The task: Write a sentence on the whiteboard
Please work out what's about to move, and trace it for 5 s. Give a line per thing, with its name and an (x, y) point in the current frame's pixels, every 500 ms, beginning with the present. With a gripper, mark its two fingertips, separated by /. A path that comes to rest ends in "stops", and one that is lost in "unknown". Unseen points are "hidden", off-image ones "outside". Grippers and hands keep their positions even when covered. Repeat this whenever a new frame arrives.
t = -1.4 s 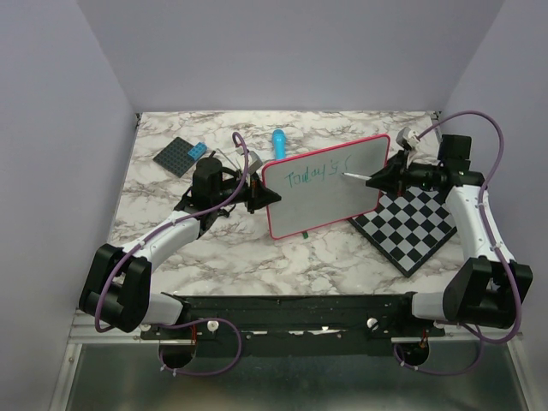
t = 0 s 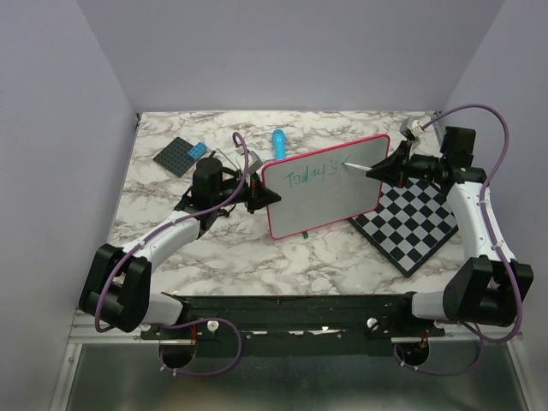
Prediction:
white marker pen: (362, 168) (364, 167) (366, 166) (370, 167) stops
robot's right gripper: (368, 172)/(368, 170) (368, 172)/(368, 170) (373, 170)/(374, 169) (374, 175)/(375, 174) (380, 173)/(381, 171) (380, 173)/(380, 172) (379, 173)/(380, 171) (379, 168)/(380, 167) (378, 170)/(379, 168) stops

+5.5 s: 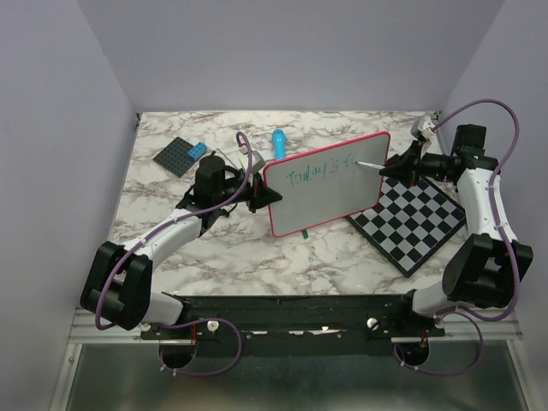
white marker pen: (375, 166) (375, 161) (375, 161) (374, 167) (379, 166) (384, 151) (382, 154) (383, 163) (386, 160) (389, 152) (389, 152)
robot's right gripper: (381, 170)/(381, 169) (382, 166)/(382, 164) (382, 165)/(382, 163) (380, 171)/(381, 170) (386, 170)/(386, 168) (389, 155)/(390, 154) (388, 157)/(389, 156) (387, 170)/(388, 168) (392, 164)/(393, 163) (395, 153)/(396, 152) (395, 154)/(396, 153)

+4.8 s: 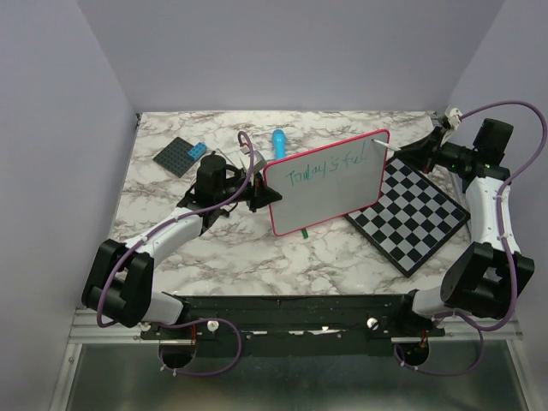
white marker pen: (390, 146) (386, 159) (388, 163) (377, 177) (355, 201) (342, 212) (334, 217) (334, 215) (331, 215) (317, 215) (317, 204)
robot's right gripper: (396, 152)/(397, 150) (392, 165)/(392, 164) (394, 169)/(395, 168) (393, 173)/(394, 171) (360, 209)/(360, 207) (349, 215)/(349, 213) (342, 220)/(342, 218) (341, 216)/(342, 215) (339, 217)/(340, 215) (323, 212)/(323, 210) (322, 205)/(322, 203)

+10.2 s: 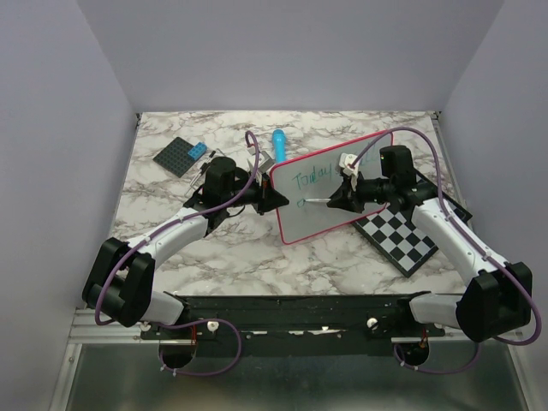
robot's right gripper: (329, 201)/(329, 199) (335, 196)/(335, 194) (334, 195)/(334, 193) (332, 197)/(332, 195) (334, 199)/(334, 197) (337, 209)/(337, 207) (334, 211)/(334, 210) (334, 198)/(335, 197) (332, 200)/(332, 198) (330, 201)/(330, 199) (336, 199)/(336, 197)

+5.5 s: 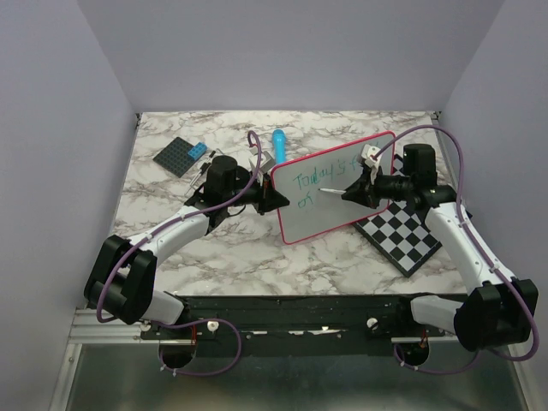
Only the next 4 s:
white marker pen: (337, 192) (335, 194) (334, 196) (336, 202) (336, 207) (335, 201) stops
robot's right gripper: (343, 194)/(344, 192) (341, 196)/(341, 195) (340, 198)/(340, 196) (341, 204)/(342, 202) (342, 209)/(342, 208) (341, 205)/(342, 203) (338, 199)/(339, 197) (336, 200)/(336, 198) (342, 198)/(343, 197)

